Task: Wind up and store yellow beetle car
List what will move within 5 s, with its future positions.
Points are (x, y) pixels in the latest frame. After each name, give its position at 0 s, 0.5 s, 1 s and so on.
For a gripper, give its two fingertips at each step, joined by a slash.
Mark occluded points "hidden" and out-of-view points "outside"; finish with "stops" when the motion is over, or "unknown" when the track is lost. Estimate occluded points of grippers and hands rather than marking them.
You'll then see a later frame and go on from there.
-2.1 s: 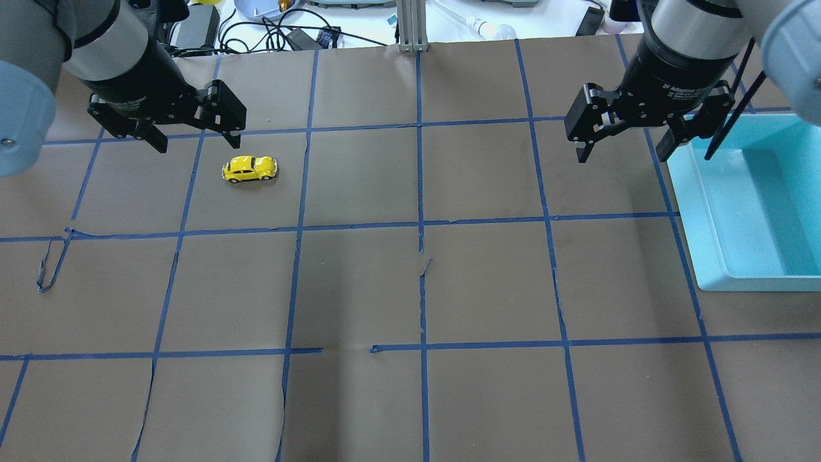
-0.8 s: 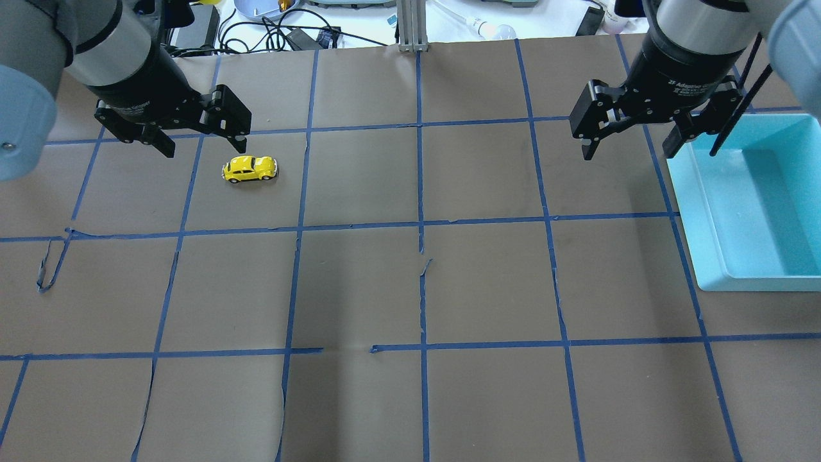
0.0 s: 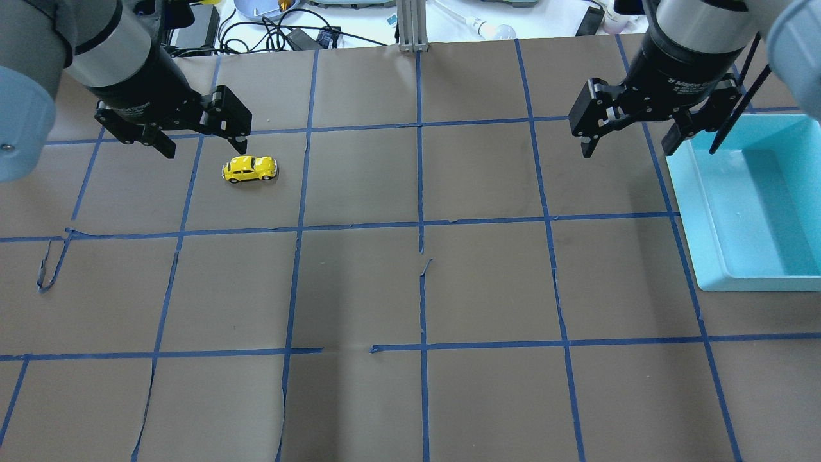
robot's left gripper: (178, 153)/(242, 148) (178, 153)/(243, 148) (178, 153)/(243, 148) (181, 156)/(244, 153) (210, 161)/(260, 174) (234, 149)/(262, 179) (245, 143)/(254, 178) (254, 132)/(246, 168) (248, 135)/(240, 170) (248, 141)/(240, 175) (249, 145)/(241, 179)

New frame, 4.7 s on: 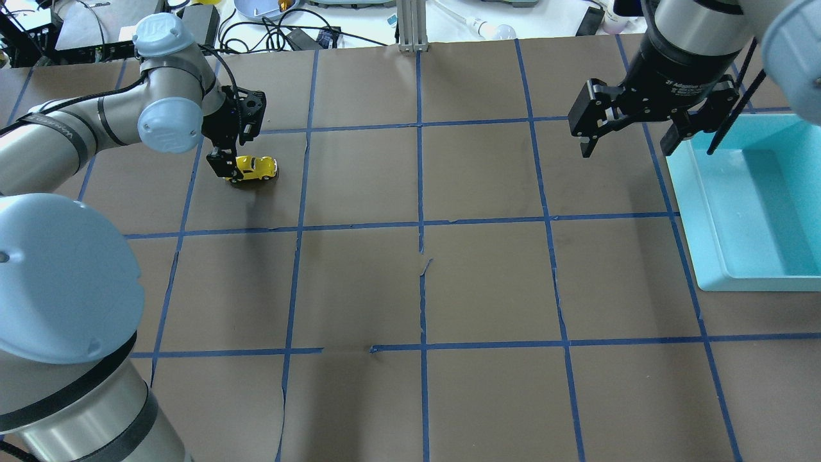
yellow beetle toy car: (250, 168) (250, 168) (251, 168) (247, 168) (239, 168) (231, 168) (221, 170) (212, 171) (210, 171) (260, 171) (356, 170)
robot's left gripper: (248, 142)/(240, 176) (250, 146)/(241, 180) (250, 157)/(245, 176) (250, 159)/(246, 175) (242, 159)/(238, 176) (230, 161)/(227, 177) (221, 161)/(217, 178) (212, 163)/(208, 180) (208, 165)/(204, 181) (207, 155)/(199, 185) (206, 152)/(197, 185)

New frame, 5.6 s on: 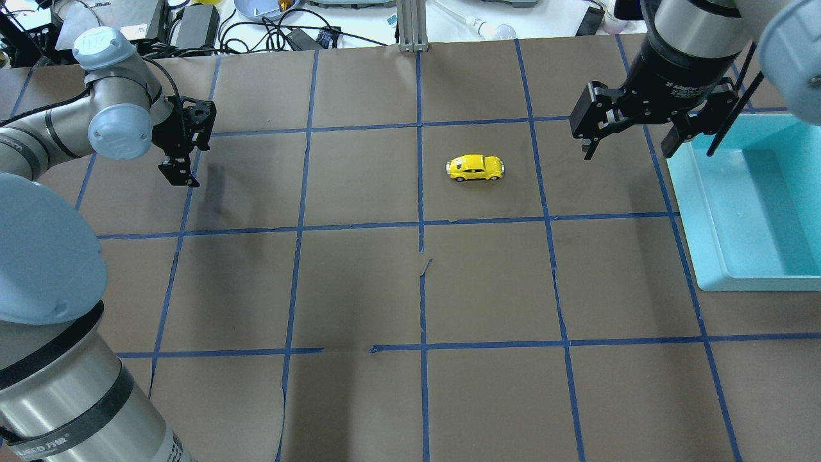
yellow beetle toy car: (475, 168) (507, 167) (539, 166) (554, 166) (554, 166) (554, 166) (554, 166) (554, 166) (554, 165) (556, 162) (557, 159)
robot's left gripper: (205, 151)/(197, 185) (200, 142)/(197, 177) (165, 123)/(179, 157) (143, 120)/(184, 145) (174, 136)/(231, 144) (195, 146)/(257, 144) stops
robot's right gripper: (588, 153)/(661, 152) (588, 153)/(660, 153) (588, 155)/(657, 152) (577, 137)/(627, 111) (564, 142)/(590, 105) (556, 152)/(571, 115) (554, 166)/(566, 130) (553, 172)/(563, 137) (552, 179)/(559, 146) (553, 174)/(556, 156) (557, 161)/(561, 143)

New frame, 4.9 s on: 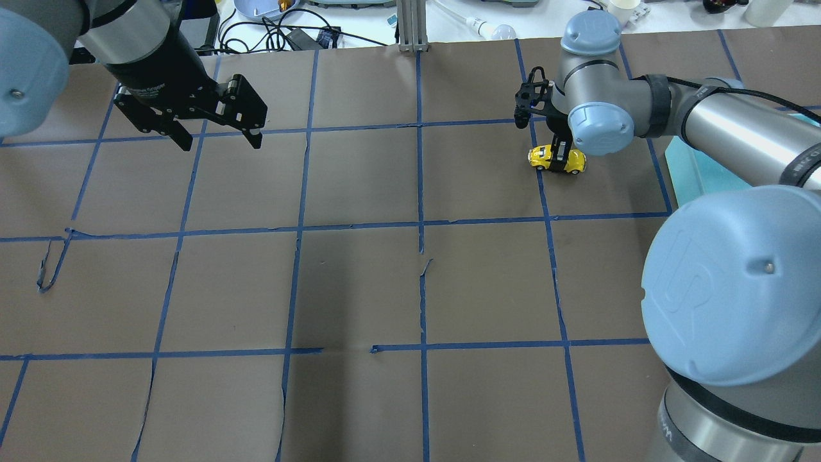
yellow beetle toy car: (557, 159) (584, 127) (657, 106) (734, 142) (763, 190) (758, 219) (747, 232) stops
robot's right gripper: (556, 166)/(559, 148) (585, 127)/(589, 107) (660, 116)/(664, 94) (744, 151)/(738, 130) (775, 205)/(766, 185) (770, 228)/(761, 208) (768, 218)/(755, 179) (781, 195)/(779, 151) (745, 184)/(777, 149) (670, 169)/(727, 151) (610, 153)/(679, 149)

